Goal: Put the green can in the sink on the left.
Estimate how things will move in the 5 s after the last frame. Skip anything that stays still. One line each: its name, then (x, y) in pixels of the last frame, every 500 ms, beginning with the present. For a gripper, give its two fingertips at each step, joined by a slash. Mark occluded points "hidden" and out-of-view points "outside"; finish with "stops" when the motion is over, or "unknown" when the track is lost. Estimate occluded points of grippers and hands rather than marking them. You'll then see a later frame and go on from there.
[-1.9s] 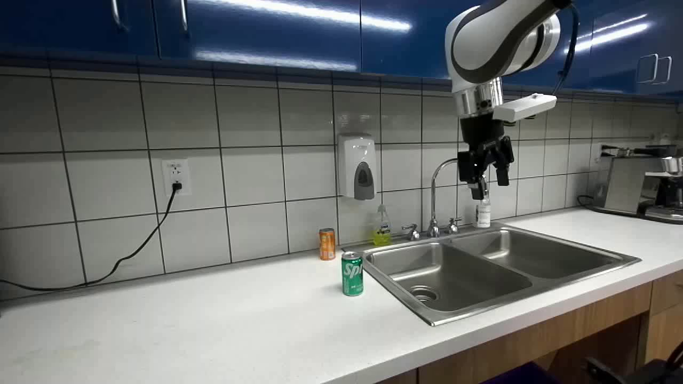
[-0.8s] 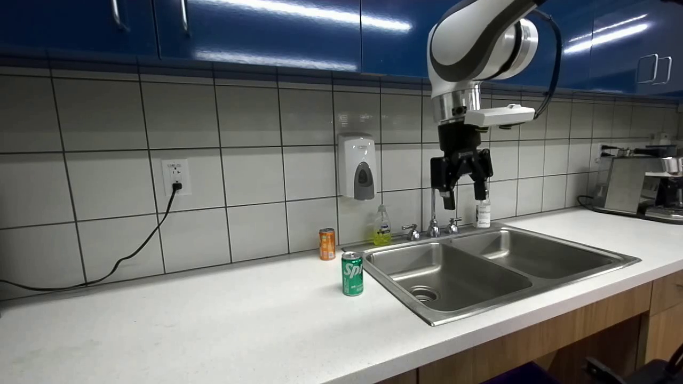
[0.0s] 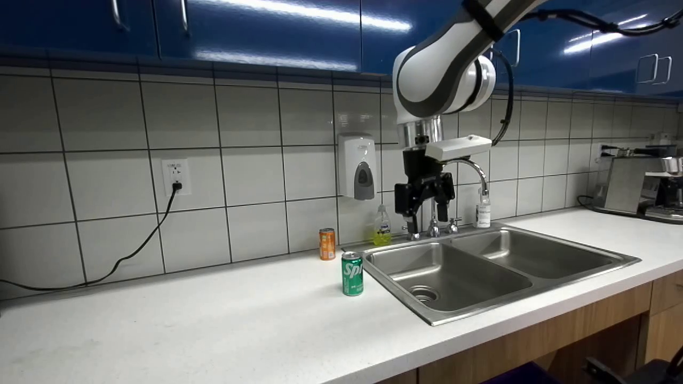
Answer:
gripper: (440, 220)/(415, 232) (427, 242)/(400, 254) (409, 254)/(383, 267) (393, 259)/(368, 272) (381, 262)/(356, 276) (375, 259)/(350, 271) (370, 258)/(345, 270) (366, 259)/(341, 270) stops

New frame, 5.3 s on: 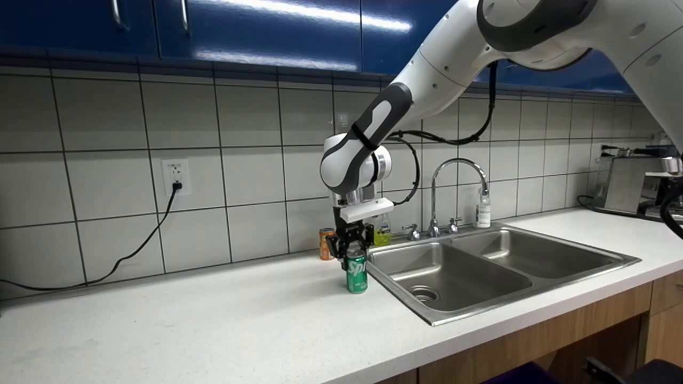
green Sprite can: (356, 271) (356, 260) (370, 252) (392, 246) (414, 240) (441, 246) (454, 259) (461, 274) (463, 283) (463, 287) (463, 291)
gripper: (363, 261)/(346, 269) (361, 252)/(344, 259) (367, 242)/(351, 249) (393, 235)/(377, 241) (422, 232)/(405, 237) (448, 237)/(431, 242) (463, 251)/(445, 255) (468, 266)/(450, 270) (470, 275)/(453, 280) (471, 281)/(454, 286) (471, 286)/(453, 290)

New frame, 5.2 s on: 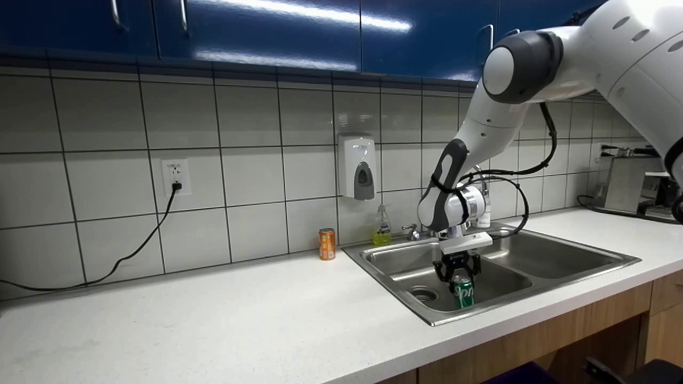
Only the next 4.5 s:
gripper: (471, 287)/(453, 292) (471, 288)/(454, 292) (474, 284)/(450, 290) (474, 272)/(448, 278) (470, 251)/(445, 257) (463, 243)/(441, 251) (468, 240)/(445, 248) (486, 233)/(464, 244) (505, 228)/(482, 240) (512, 224)/(488, 238)

